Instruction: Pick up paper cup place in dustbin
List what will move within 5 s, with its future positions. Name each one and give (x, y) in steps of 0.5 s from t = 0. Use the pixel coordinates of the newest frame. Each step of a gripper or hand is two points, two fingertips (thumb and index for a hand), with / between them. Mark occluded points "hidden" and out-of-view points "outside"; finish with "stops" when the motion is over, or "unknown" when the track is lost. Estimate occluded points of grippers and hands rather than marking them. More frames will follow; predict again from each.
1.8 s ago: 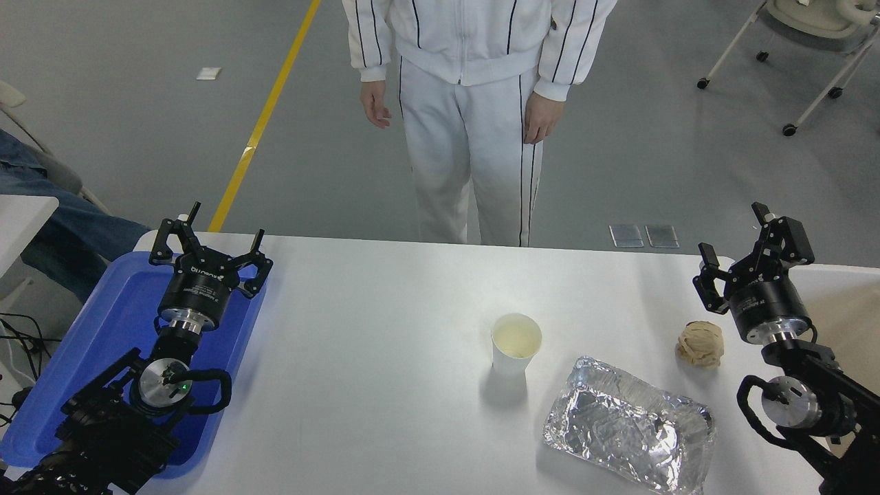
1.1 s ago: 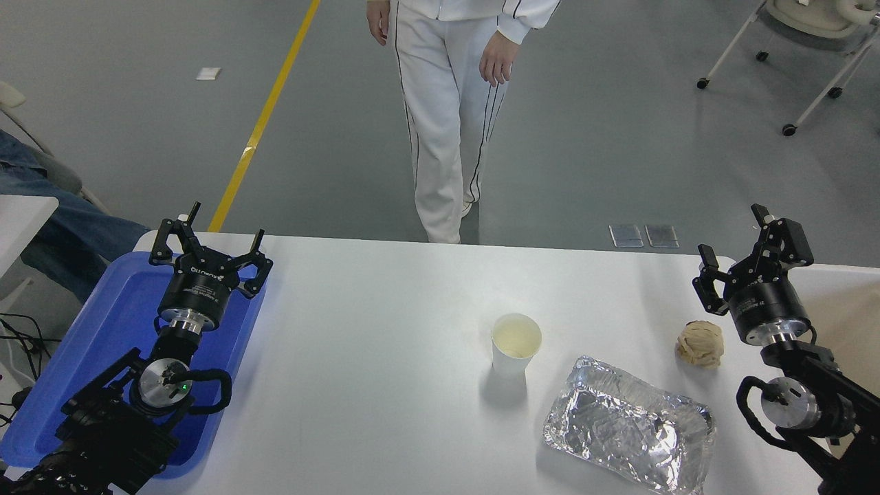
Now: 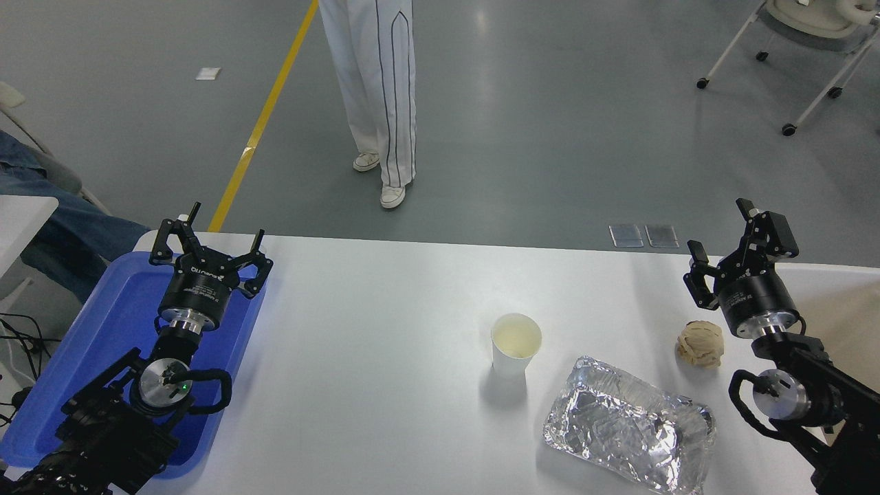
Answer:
human hand on the left: outside outside outside (169, 11)/(162, 18) (166, 21)/(162, 30) (169, 26)/(166, 37) (175, 12)/(169, 23) (183, 16)/(179, 25) (174, 17)/(169, 28) (177, 18)/(173, 31) (189, 20)/(186, 32)
human hand on the right: outside (270, 14)/(278, 28) (256, 37)/(263, 49) (263, 41)/(270, 53) (284, 22)/(291, 32) (304, 11)/(311, 21) (277, 14)/(282, 25) (287, 11)/(294, 22) stops
robot's right gripper: (739, 201)/(694, 239) (716, 197)/(680, 239) (682, 210)/(681, 254) (649, 250)/(673, 290) (594, 269)/(643, 287) (575, 255)/(635, 247) (582, 210)/(649, 192) (626, 211)/(698, 196) (622, 223)/(677, 211) (595, 290)/(644, 283) (571, 292)/(614, 290)

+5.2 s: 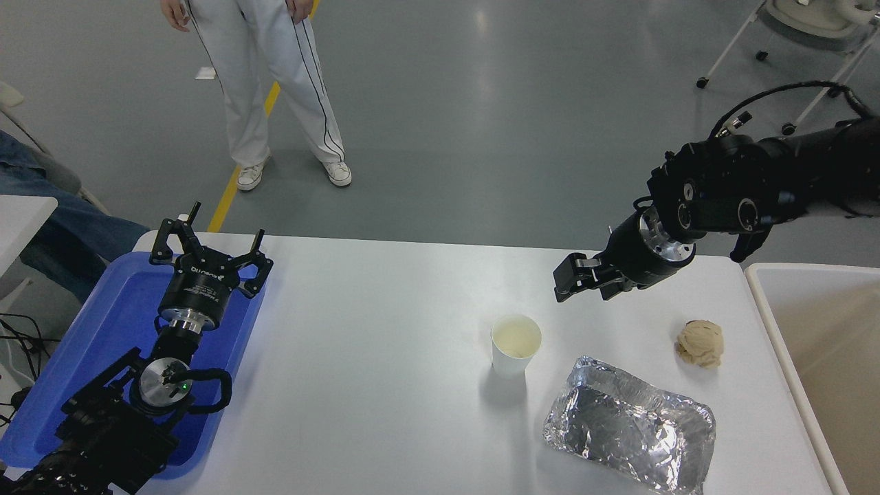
white paper cup: (516, 344) (516, 344) (516, 344) (516, 344) (517, 346) (527, 352) (550, 339) (595, 268) (609, 192) (668, 184) (824, 214)
human hand on the left: (190, 21)/(186, 32) (188, 19)/(186, 30) (188, 21)/(186, 32) (188, 21)/(186, 32) (189, 21)/(186, 32) (190, 21)/(187, 32) (190, 21)/(188, 33) (200, 19)/(199, 32) (228, 30)/(226, 41) (231, 30)/(227, 41) (196, 26)/(192, 37)
human hand on the right: (289, 11)/(296, 22) (289, 11)/(296, 22) (289, 12)/(294, 25) (289, 12)/(294, 25) (289, 12)/(295, 25) (289, 13)/(296, 25) (290, 14)/(297, 26) (302, 14)/(308, 25) (337, 10)/(341, 21) (333, 8)/(337, 17) (302, 6)/(307, 15)
robot's right gripper: (563, 293)/(605, 291) (530, 311)/(569, 310) (515, 333)/(556, 331) (520, 332)/(560, 329) (545, 341)/(546, 341) (541, 354)/(541, 354) (569, 342)/(569, 342) (613, 275)/(613, 275) (631, 183)/(631, 183) (674, 175)/(674, 175) (859, 214)/(859, 214)

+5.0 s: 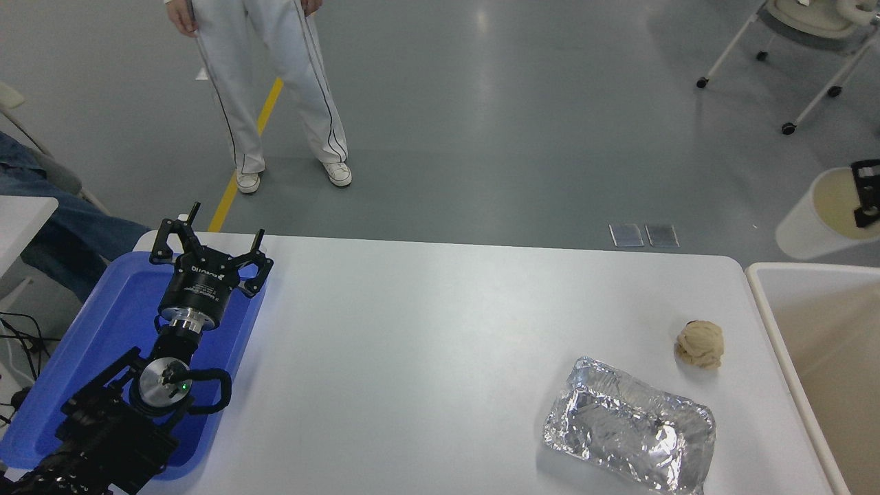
white paper cup: (828, 214) hidden hidden hidden (876, 353) hidden (854, 404) hidden hidden hidden hidden
human hand on the left: (195, 26)/(191, 37) (165, 11)/(173, 28) (178, 16)/(173, 25) (177, 16)/(171, 24) (160, 11)/(154, 20) outside outside outside outside outside outside
human hand on the right: (301, 5)/(307, 15) (253, 7)/(263, 18) (248, 14)/(260, 17) (247, 10)/(259, 12) outside (275, 3)/(280, 8) (274, 4)/(280, 10) (276, 4)/(282, 10) (279, 3)/(284, 9) (283, 1)/(289, 5) outside
robot's right gripper: (865, 217)/(865, 217) outside outside outside outside outside outside outside outside (873, 327)/outside (842, 321)/outside

